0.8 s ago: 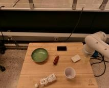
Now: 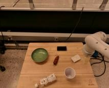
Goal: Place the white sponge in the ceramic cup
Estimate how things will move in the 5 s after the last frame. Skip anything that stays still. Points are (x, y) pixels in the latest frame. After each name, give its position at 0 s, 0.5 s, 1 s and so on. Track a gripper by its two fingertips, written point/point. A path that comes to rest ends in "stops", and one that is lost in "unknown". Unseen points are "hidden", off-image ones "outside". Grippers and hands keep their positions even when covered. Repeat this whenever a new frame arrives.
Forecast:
robot's right gripper: (84, 64)/(81, 51) (84, 64)/(81, 51) (84, 63)/(80, 51) (84, 63)/(79, 51) (83, 63)/(77, 51) (83, 62)/(76, 51) (82, 62)/(75, 52) (81, 62)/(74, 52) (80, 63)/(73, 53) (79, 63)/(72, 53) (79, 63)/(72, 54)

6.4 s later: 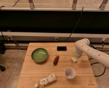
robot's right gripper: (78, 64)/(71, 55) (78, 63)/(71, 54) (78, 62)/(72, 54) (77, 61)/(74, 56) (76, 58)/(75, 58) (77, 58)/(76, 57) (77, 57)/(77, 56) (78, 56)/(77, 56) (78, 56)/(78, 55) stops

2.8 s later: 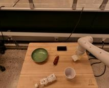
robot's right gripper: (77, 57)/(76, 56) (77, 57)/(77, 56) (78, 56)/(77, 55) (79, 56)/(78, 55) (79, 55)/(78, 55) (79, 55)/(78, 55) (78, 55)/(78, 55) (78, 55)/(77, 55) (77, 56)/(77, 55) (77, 57)/(76, 56) (76, 58)/(76, 57)

